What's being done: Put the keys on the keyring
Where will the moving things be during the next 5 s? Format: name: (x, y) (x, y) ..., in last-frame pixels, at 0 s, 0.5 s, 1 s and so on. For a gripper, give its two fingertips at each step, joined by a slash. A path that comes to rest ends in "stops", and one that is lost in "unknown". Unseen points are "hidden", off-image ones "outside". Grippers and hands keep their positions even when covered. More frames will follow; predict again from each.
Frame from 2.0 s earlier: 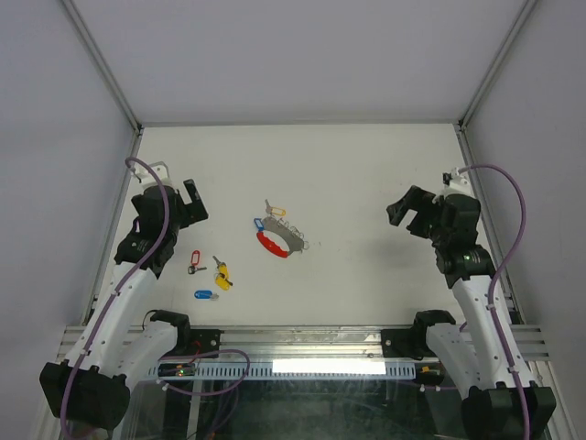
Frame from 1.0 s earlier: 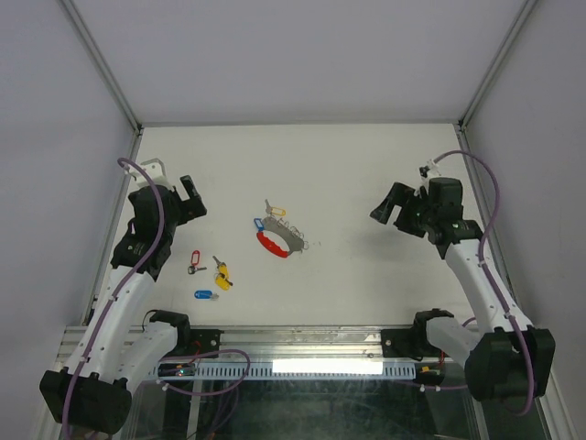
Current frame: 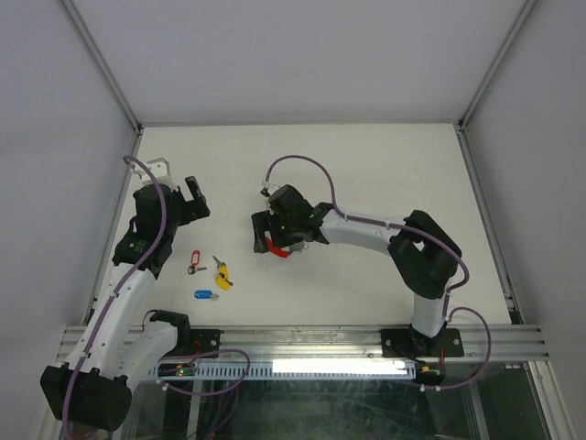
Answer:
metal keyring holder with red handle: (280, 236) (282, 238) (288, 245) (325, 269) (325, 269) (325, 269) (325, 269) (326, 269) (331, 265) stops
robot's left gripper: (169, 207)/(203, 198) (170, 207)/(203, 198) (171, 207)/(205, 198) (173, 207)/(206, 199) (174, 207)/(207, 199) (174, 207)/(208, 199) (176, 207)/(209, 200) (177, 208)/(210, 200) (169, 218)/(200, 204) (175, 248)/(197, 233) (177, 262)/(193, 251)
robot's right gripper: (256, 249)/(278, 242) (260, 254)/(282, 247) (274, 264)/(297, 257) (321, 278)/(346, 272) (318, 251)/(343, 245) (309, 251)/(325, 243) (309, 256)/(321, 247) (310, 253)/(321, 246) (327, 241)/(337, 238) stops

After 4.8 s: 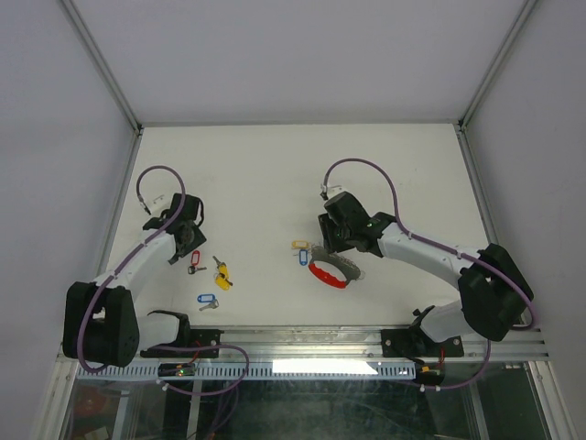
key with red tag: (195, 262) (196, 264) (195, 264) (201, 262) (203, 260) (203, 260) (202, 260) (201, 259) hidden hidden (369, 246)
robot's left gripper: (176, 257)/(193, 245) (180, 273)/(195, 262) (191, 267)/(192, 266) (203, 256)/(204, 255) (212, 238)/(226, 232) (203, 257)/(211, 254) (201, 262)/(203, 261) (206, 239)/(207, 239) (292, 204)/(293, 204) (373, 235)/(374, 235) (355, 231)/(370, 237)
robot's right gripper: (326, 245)/(337, 242) (324, 246)/(335, 243) (323, 247)/(335, 244) (324, 244)/(335, 241) (332, 234)/(346, 231) (332, 238)/(346, 235) (332, 238)/(346, 236) (334, 235)/(349, 233) (359, 218)/(375, 218) (384, 222)/(400, 225) (382, 228)/(403, 231)

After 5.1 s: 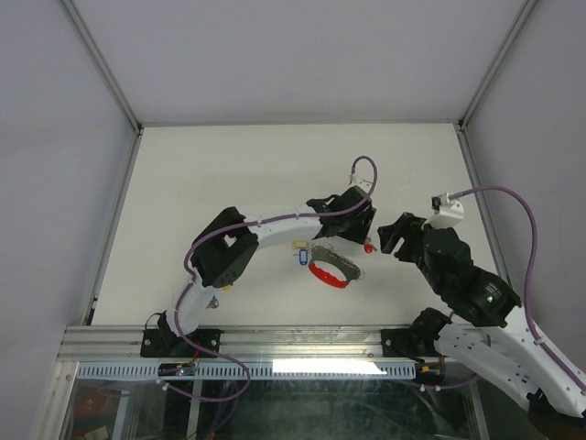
robot's left gripper: (347, 231)/(365, 238) (318, 203)/(352, 208) (258, 164)/(294, 157) (145, 127)/(175, 105) (131, 122)/(167, 98) (105, 154)/(144, 126) (166, 166)/(207, 156) (173, 178)/(212, 170) stops
robot's right gripper: (381, 228)/(403, 232) (369, 235)/(394, 237) (343, 240)/(366, 240) (341, 240)/(364, 243) (335, 233)/(359, 234) (320, 228)/(340, 228) (317, 235)/(336, 235) (321, 242)/(336, 241) (327, 243)/(336, 242) (334, 241)/(344, 240) (335, 240)/(340, 239)

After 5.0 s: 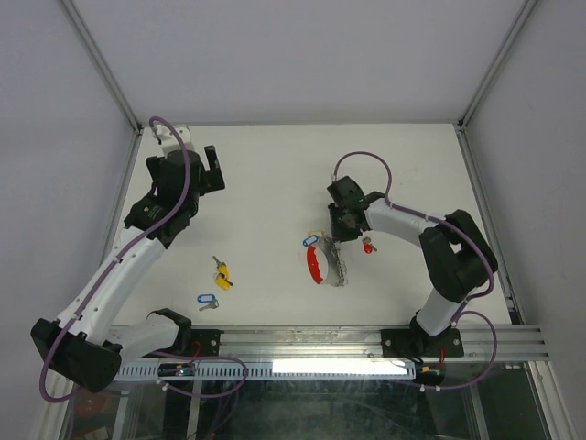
metal keyring holder with red handle: (325, 260) (325, 260) (325, 260) (325, 260) (325, 260) (322, 259) (316, 251) (314, 243) (318, 243) (302, 255) (304, 244)
robot's left gripper: (176, 178)/(214, 170) (176, 179)/(214, 171) (177, 179)/(214, 172) (177, 179)/(215, 172) (177, 178)/(215, 172) (177, 178)/(215, 171) (177, 179)/(215, 172) (185, 175)/(221, 171) (201, 172)/(235, 174) (218, 182)/(249, 186) (251, 195)/(281, 206)
robot's right gripper: (335, 240)/(340, 239) (324, 239)/(326, 239) (341, 236)/(345, 236) (337, 239)/(343, 240) (334, 239)/(339, 240) (334, 243)/(338, 243) (335, 242)/(335, 242) (319, 223)/(319, 223) (325, 204)/(325, 204) (312, 229)/(312, 229) (316, 225)/(316, 225)

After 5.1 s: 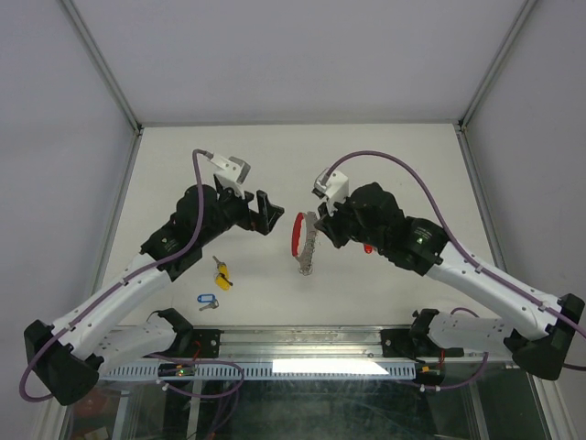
metal keyring holder with red handle: (305, 241) (311, 245) (302, 245) (300, 244) (301, 243) (301, 246) (304, 248) (305, 251) (306, 254) stops
robot's left gripper: (255, 196)/(283, 209) (271, 196)/(288, 221) (284, 210)/(293, 240) (291, 220)/(293, 229) (295, 223)/(297, 236) (301, 229)/(302, 241) (303, 232)/(304, 240) (303, 234)/(303, 235) (303, 237)/(303, 238) stops
robot's right gripper: (316, 224)/(316, 224) (313, 226)/(313, 226) (307, 226)/(307, 226) (303, 228)/(303, 228) (304, 228)/(304, 228) (303, 229)/(303, 229) (301, 230)/(301, 230) (302, 231)/(302, 231) (301, 235)/(301, 234) (307, 241)/(308, 234) (313, 244)/(314, 237)

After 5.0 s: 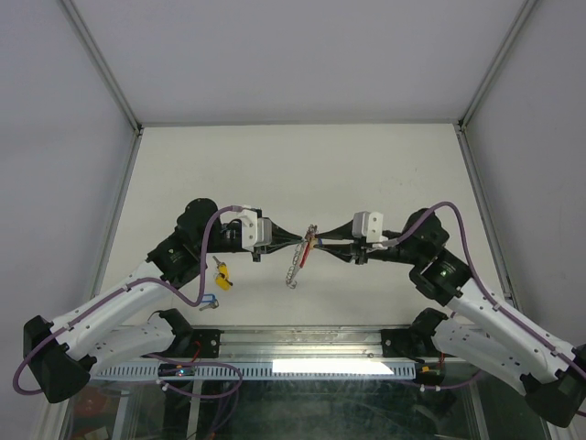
robot's left gripper: (303, 239)/(303, 240) (303, 239)/(303, 240) (304, 239)/(304, 241) (304, 240)/(304, 241) (298, 231)/(300, 245) (293, 225)/(296, 243) (294, 229)/(296, 242) (296, 234)/(297, 243) (304, 229)/(304, 240) (307, 232)/(306, 243) (307, 233)/(306, 241)
robot's right gripper: (313, 244)/(314, 236) (307, 245)/(308, 238) (306, 245)/(306, 239) (304, 243)/(304, 243) (310, 240)/(310, 240) (314, 240)/(314, 240) (309, 240)/(309, 240) stops

